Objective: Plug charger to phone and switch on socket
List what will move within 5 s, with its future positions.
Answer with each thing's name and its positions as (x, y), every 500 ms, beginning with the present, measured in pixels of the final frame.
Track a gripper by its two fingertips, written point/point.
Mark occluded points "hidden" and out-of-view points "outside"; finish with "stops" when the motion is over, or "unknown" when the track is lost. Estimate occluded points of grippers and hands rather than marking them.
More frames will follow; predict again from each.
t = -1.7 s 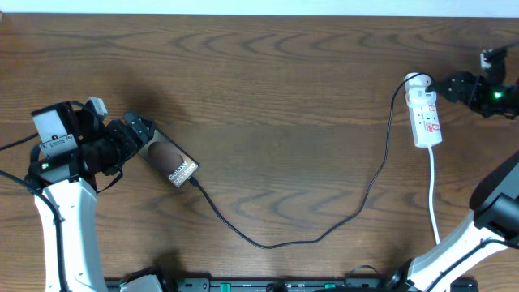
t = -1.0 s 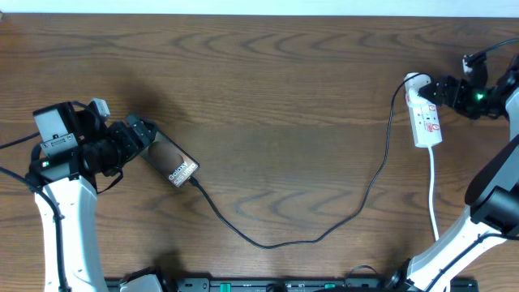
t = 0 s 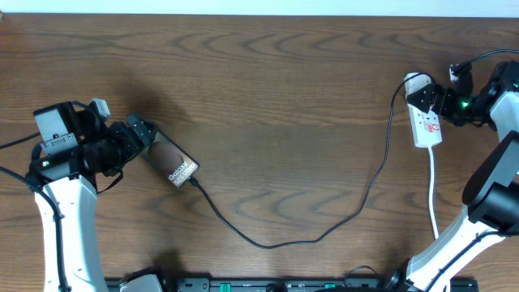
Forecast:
robot's left gripper: (133, 148)/(156, 126) (133, 148)/(156, 126) (133, 149)/(156, 127) (133, 150)/(156, 127) (134, 151)/(157, 128) (134, 151)/(157, 128) (134, 151)/(157, 128) (134, 151)/(157, 128) (134, 151)/(157, 128) (126, 161)/(152, 138) (125, 177)/(154, 160)
robot's right gripper: (409, 98)/(433, 108) (409, 96)/(434, 105) (406, 96)/(431, 105) (406, 99)/(428, 109) (405, 98)/(428, 109) (409, 104)/(435, 120) (458, 87)/(495, 111) stops

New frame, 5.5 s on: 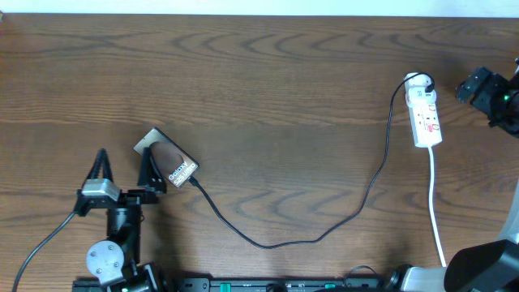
robot's left gripper: (109, 151)/(148, 148) (132, 160)/(167, 157) (135, 168)/(169, 163) stops
robot's right gripper: (461, 87)/(499, 112) (461, 87)/(499, 112) (461, 87)/(499, 112) (461, 87)/(499, 112) (461, 87)/(499, 112) (461, 87)/(499, 112) (460, 87)/(498, 112) (476, 80)/(517, 106) (472, 89)/outside (444, 93)/(504, 102) (405, 125)/(457, 122)

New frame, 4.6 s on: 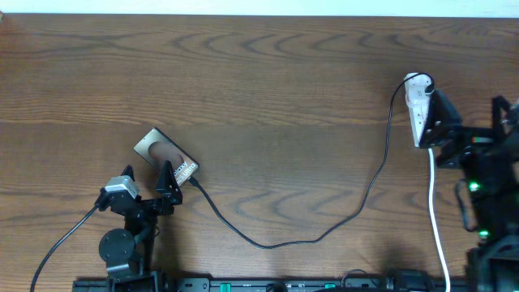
robot's right gripper: (433, 92)/(491, 97) (399, 139)/(449, 135) (390, 152)/(433, 154) (391, 162)/(433, 170) (386, 164)/(432, 168) stops

